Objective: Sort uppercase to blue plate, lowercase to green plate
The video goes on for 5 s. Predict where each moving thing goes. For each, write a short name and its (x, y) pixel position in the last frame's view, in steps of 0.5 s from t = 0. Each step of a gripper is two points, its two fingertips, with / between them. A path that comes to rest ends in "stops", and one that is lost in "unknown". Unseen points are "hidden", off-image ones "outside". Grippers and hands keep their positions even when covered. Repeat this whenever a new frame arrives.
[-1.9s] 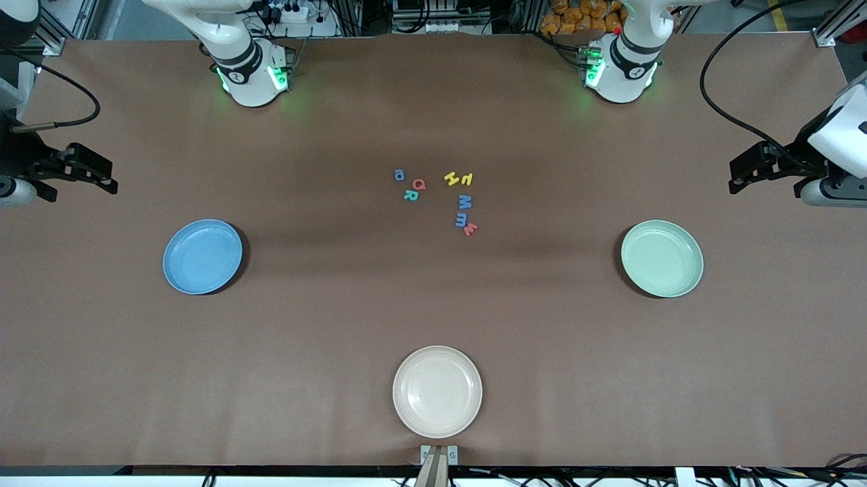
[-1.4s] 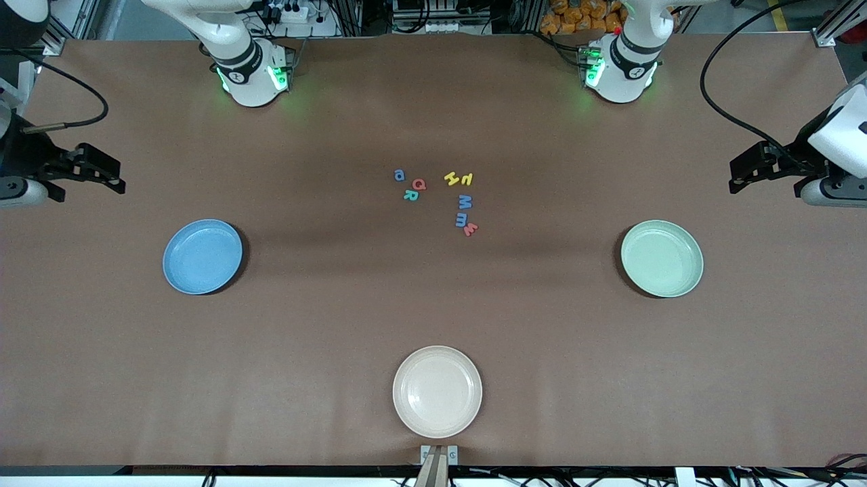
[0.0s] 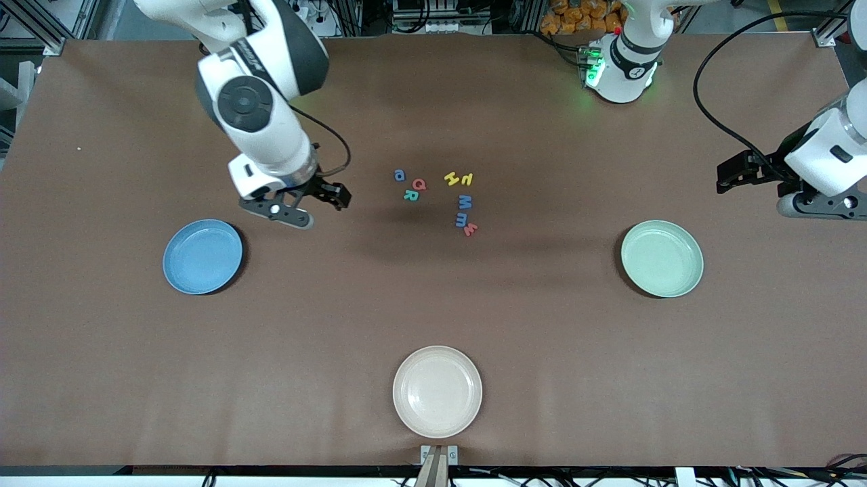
robot's left gripper: (720, 190)/(776, 192) (711, 192)/(766, 194) (707, 194)/(762, 197) (707, 194)/(761, 197) (706, 198)/(760, 201) (705, 202)/(758, 205) (704, 206)/(756, 208) (701, 210)/(754, 212) stops
robot's right gripper: (299, 194)/(338, 206) (369, 190)/(402, 207) (392, 186)/(422, 204) (400, 182)/(428, 199) (406, 178)/(433, 194) (407, 180)/(433, 195) (408, 182)/(431, 195) (409, 181)/(432, 193) stops

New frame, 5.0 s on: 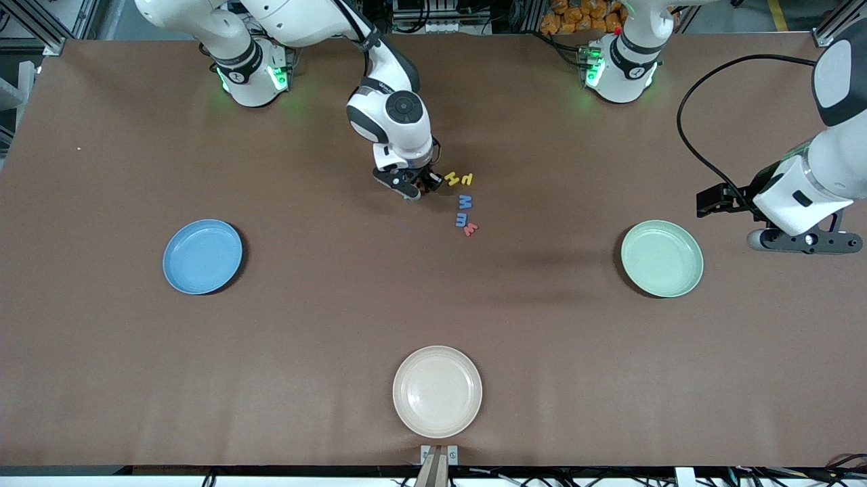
red letter Q: (419, 184) hidden (374, 218) hidden hidden hidden hidden hidden hidden hidden (229, 253)
robot's left gripper: (700, 214)/(752, 216) (698, 214)/(751, 217) (677, 212)/(729, 218) (645, 208)/(697, 214) (615, 205)/(665, 212) (579, 206)/(626, 211) (544, 205)/(588, 210) (516, 205)/(558, 205) (497, 218)/(533, 204) (474, 226)/(504, 205) (463, 232)/(492, 212)
robot's right gripper: (414, 183)/(427, 190) (404, 190)/(418, 198) (369, 212)/(384, 217) (307, 244)/(324, 247) (238, 270)/(256, 270) (199, 269)/(217, 267) (196, 262)/(213, 259) (211, 254)/(226, 252) (218, 251)/(232, 249) (217, 250)/(241, 247) (207, 261)/(235, 256)

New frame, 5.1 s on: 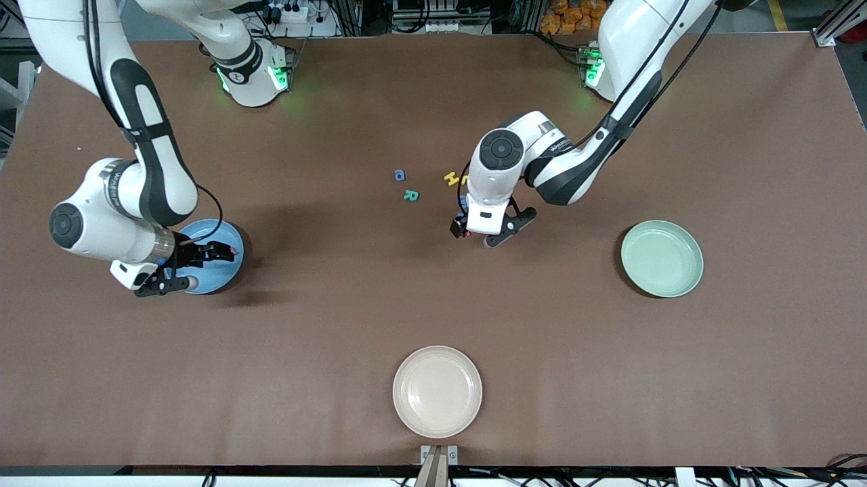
robot's left gripper: (462, 233)/(491, 213) (457, 234)/(484, 215) (460, 237)/(486, 218) (457, 235)/(484, 217) (459, 235)/(483, 217) (460, 234)/(482, 219) (460, 234)/(477, 222) (465, 238)/(476, 230) (519, 269)/(532, 262) (635, 287)/(653, 283) (702, 274)/(719, 275)
robot's right gripper: (203, 263)/(231, 257) (176, 269)/(208, 262) (186, 260)/(222, 254) (203, 248)/(242, 245) (228, 233)/(270, 234) (285, 225)/(324, 229) (299, 223)/(336, 227) (315, 215)/(352, 221) (337, 205)/(373, 213) (365, 194)/(400, 203) (381, 193)/(414, 200)

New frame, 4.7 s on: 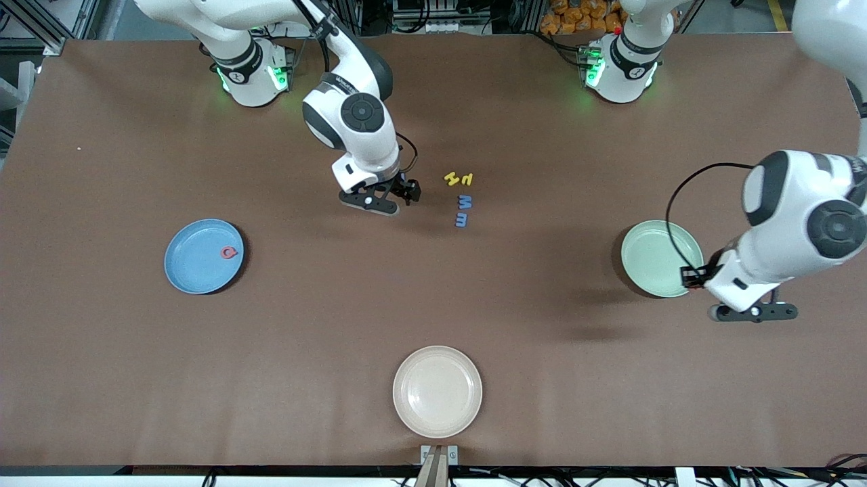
robot's left gripper: (686, 284)/(704, 283) (691, 266)/(708, 267) (664, 260)/(679, 261) (659, 254)/(688, 258) (663, 252)/(707, 257) (640, 250)/(688, 257) (658, 250)/(710, 256) (671, 254)/(725, 259) (672, 255)/(725, 260) (677, 250)/(729, 254) (627, 237)/(676, 236)
robot's right gripper: (373, 194)/(406, 202) (389, 195)/(419, 202) (396, 196)/(426, 203) (398, 196)/(424, 203) (401, 197)/(423, 203) (408, 200)/(421, 203) (409, 200)/(421, 203) (399, 211)/(411, 214) (374, 231)/(386, 233) (346, 249)/(359, 249) (312, 263)/(325, 261)

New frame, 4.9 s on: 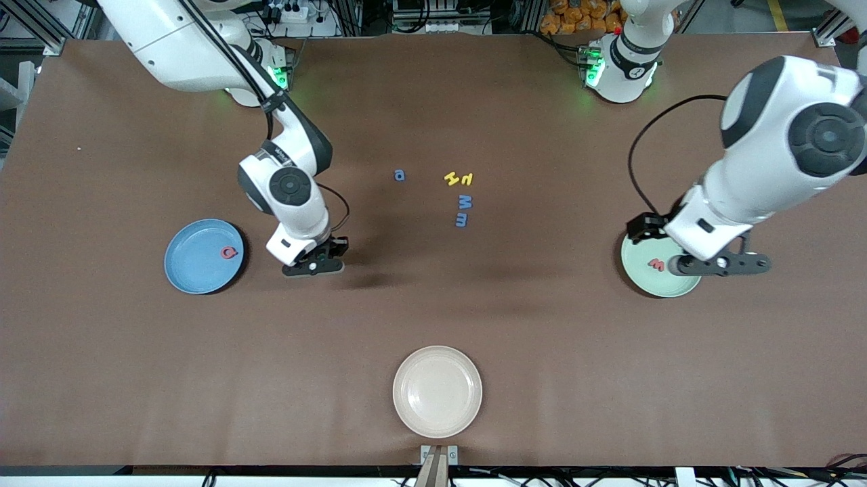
robot's left gripper: (637, 241)/(688, 240) (559, 216)/(605, 218) (501, 202)/(545, 211) (472, 199)/(512, 210) (459, 200)/(497, 209) (453, 203)/(490, 209) (449, 206)/(484, 209) (441, 209)/(476, 212) (443, 213)/(476, 216) (438, 213)/(469, 216) (446, 218)/(474, 222)
robot's right gripper: (317, 261)/(331, 260) (262, 277)/(275, 273) (199, 285)/(213, 280) (175, 281)/(188, 275) (180, 284)/(193, 278) (182, 282)/(197, 275) (175, 285)/(207, 270) (175, 287)/(209, 271) (170, 292)/(206, 277) stops

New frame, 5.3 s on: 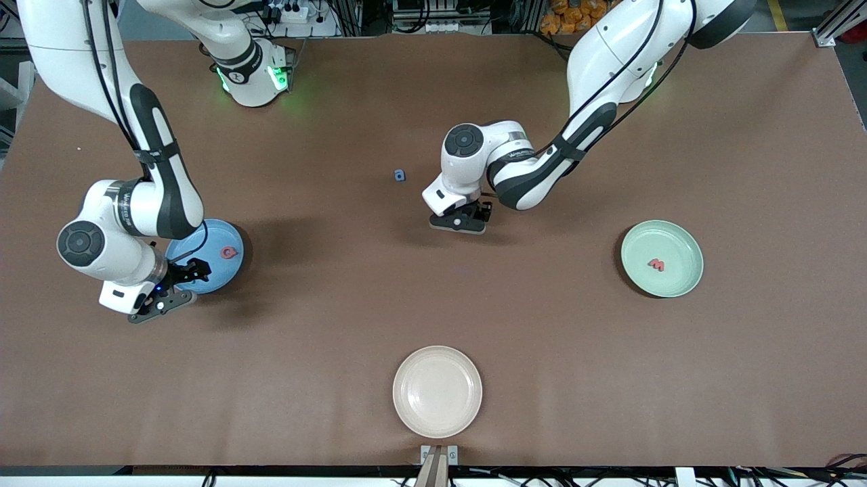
robot's left gripper: (447, 219)/(474, 222) (450, 219)/(470, 222) (454, 221)/(464, 222) (475, 246)/(486, 246) (562, 272)/(574, 274) (647, 271)/(659, 273) (664, 254)/(675, 255) (663, 251)/(680, 252) (688, 257)/(730, 257) (703, 245)/(753, 247) (712, 242)/(767, 244)
robot's right gripper: (167, 294)/(204, 279) (167, 294)/(204, 279) (167, 294)/(203, 279) (167, 294)/(203, 278) (167, 293)/(204, 278) (171, 284)/(207, 269) (190, 262)/(228, 250) (231, 228)/(274, 222) (290, 196)/(334, 199) (376, 167)/(417, 176) (426, 178)/(462, 182)

